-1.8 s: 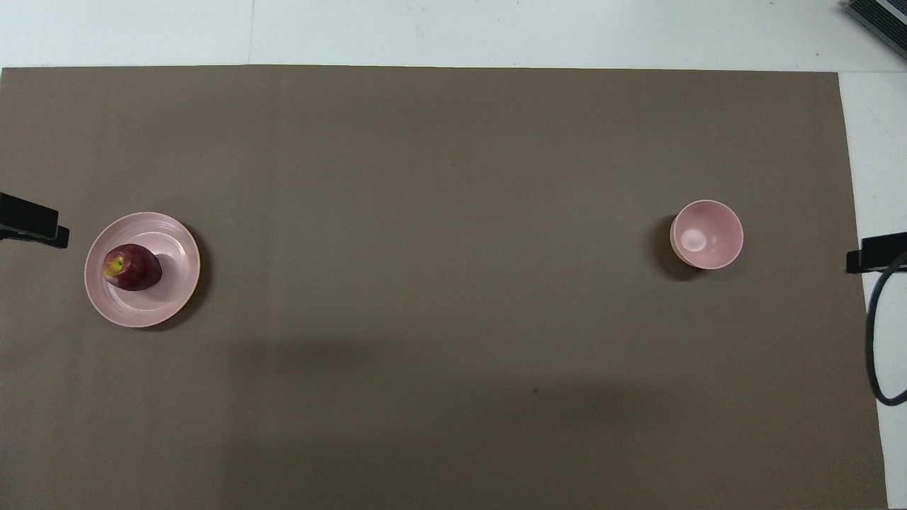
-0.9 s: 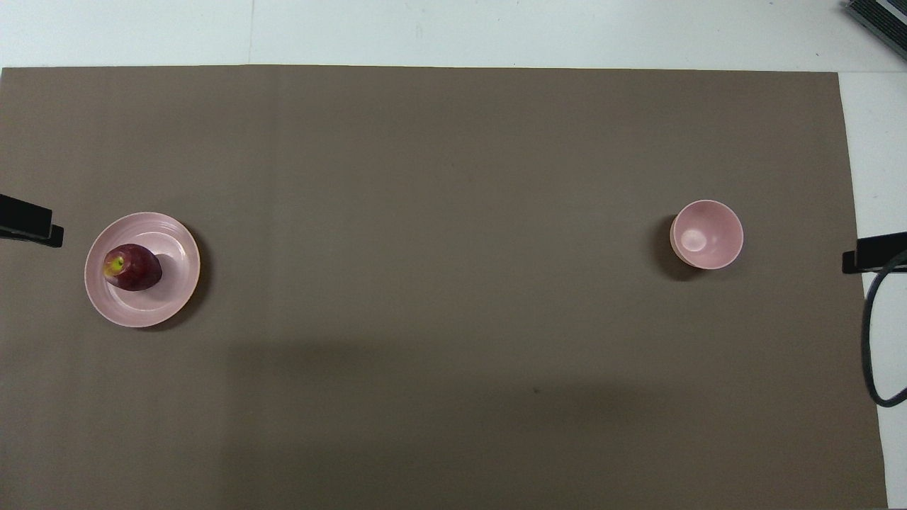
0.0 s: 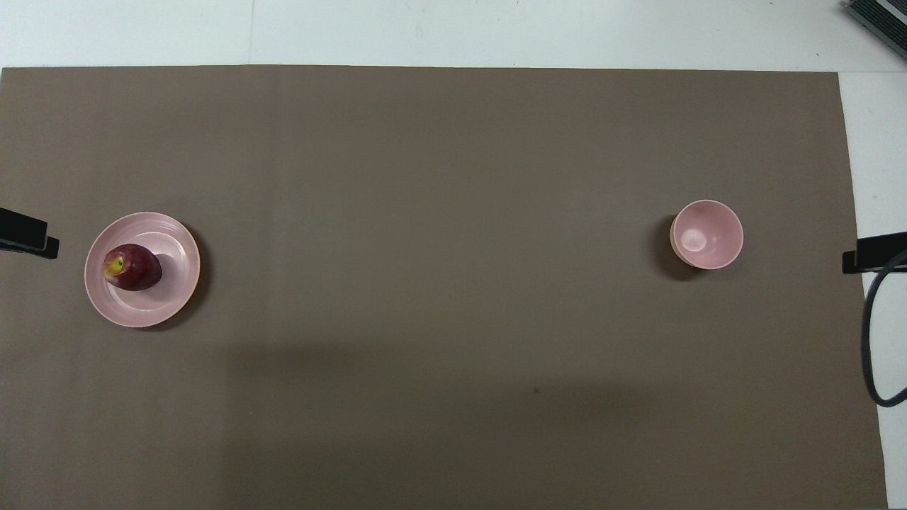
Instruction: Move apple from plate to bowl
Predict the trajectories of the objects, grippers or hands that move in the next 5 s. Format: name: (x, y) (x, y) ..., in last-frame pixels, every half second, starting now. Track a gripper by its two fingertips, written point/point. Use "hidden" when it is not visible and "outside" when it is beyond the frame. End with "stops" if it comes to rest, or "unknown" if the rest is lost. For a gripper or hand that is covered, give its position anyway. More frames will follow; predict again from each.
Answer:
red apple: (133, 266) (133, 266) (133, 266) (133, 266) (133, 266) (133, 266) (133, 266) (131, 266) (156, 258) (214, 252) (357, 251)
robot's left gripper: (48, 248)/outside (65, 261)/outside (105, 274)/(44, 274) (136, 281)/(81, 282) (145, 274)/(92, 276) (155, 273)/(103, 275) (156, 271)/(115, 278) (152, 267)/(110, 277) (184, 250)/(141, 267) (285, 240)/(245, 265) (397, 238)/(362, 271)

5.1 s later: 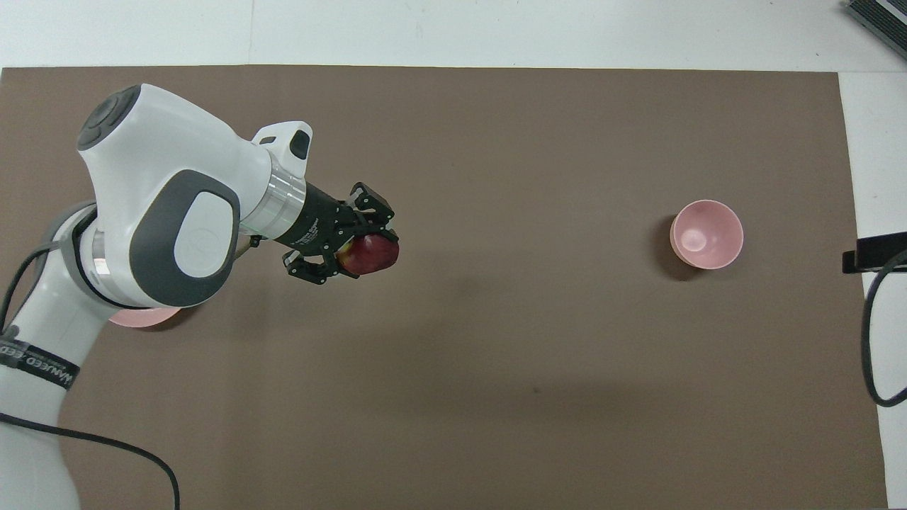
red apple: (367, 252) (429, 270) (488, 269) (520, 263) (561, 262) (603, 269) (621, 274) (628, 272) (634, 278) stops
robot's left gripper: (418, 241)/(383, 275) (482, 261)/(448, 301) (521, 241)/(500, 299) (551, 235)/(537, 298) (574, 214)/(575, 278) (626, 245)/(631, 310) (622, 231)/(632, 296) (641, 237)/(651, 303) (647, 242)/(656, 309) stops
robot's right gripper: outside/(850, 264) (867, 278)/(797, 269) (734, 257)/(697, 245) (661, 257)/(651, 240) (636, 259)/(634, 242) (618, 254)/(613, 235) (635, 269)/(637, 250) (635, 271)/(637, 252) (630, 278)/(632, 260) (627, 284)/(628, 267) (625, 285)/(626, 269)

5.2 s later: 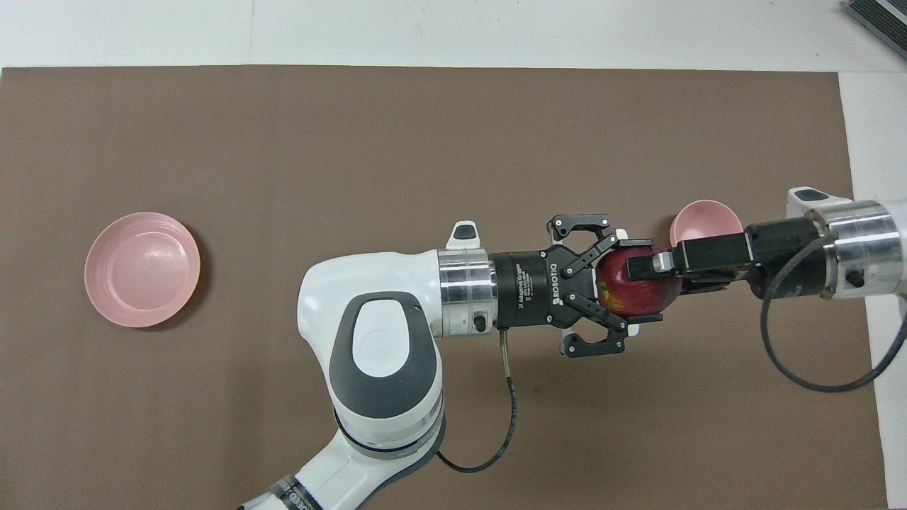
red apple: (638, 281) (643, 285) (678, 283) (717, 257) (727, 229) (719, 219) (717, 224) (714, 231) (712, 236) (711, 238) (705, 239)
robot's left gripper: (650, 241)/(659, 315) (647, 226)/(658, 311) (613, 240)/(603, 317) (524, 273)/(488, 331) (435, 277)/(387, 315) (286, 302)/(226, 307) (175, 314)/(105, 305) (146, 301)/(70, 295) (141, 293)/(64, 287) (93, 296)/(8, 288) (64, 301)/outside
robot's right gripper: (625, 285)/(625, 270) (628, 290)/(624, 277) (666, 287)/(651, 282) (733, 257)/(697, 263) (746, 214)/(701, 234) (730, 204)/(690, 228) (733, 210)/(695, 235) (729, 218)/(691, 243) (727, 224)/(690, 249) stops

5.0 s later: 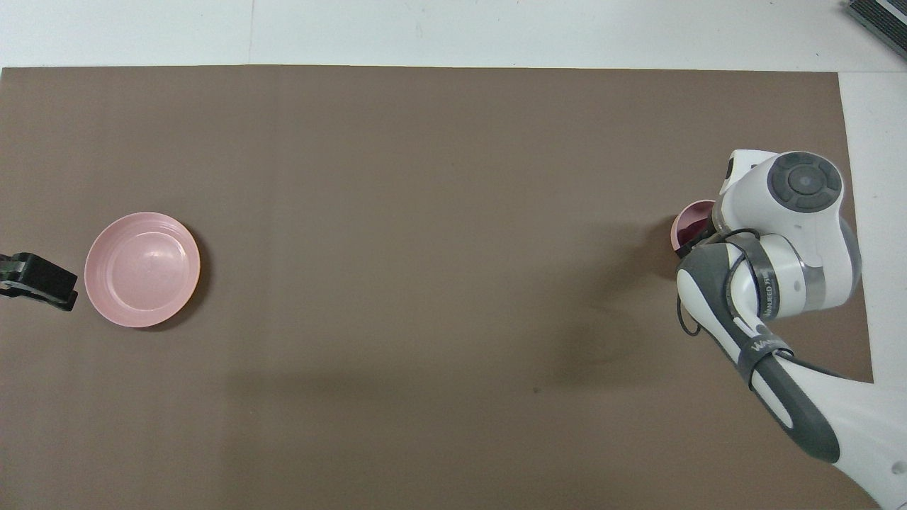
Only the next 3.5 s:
robot's left gripper: (65, 301)/outside (78, 232)/outside (76, 225)/outside (77, 229)/outside (79, 228)/outside (81, 241)/(1, 241) (78, 247)/outside (77, 247)/outside
robot's right gripper: (730, 223)/(687, 251) (733, 216)/(688, 243) (761, 203)/(703, 214) (823, 238)/(755, 236) (897, 290)/(821, 286) (897, 304)/(822, 305) outside/(859, 286) outside/(852, 242)

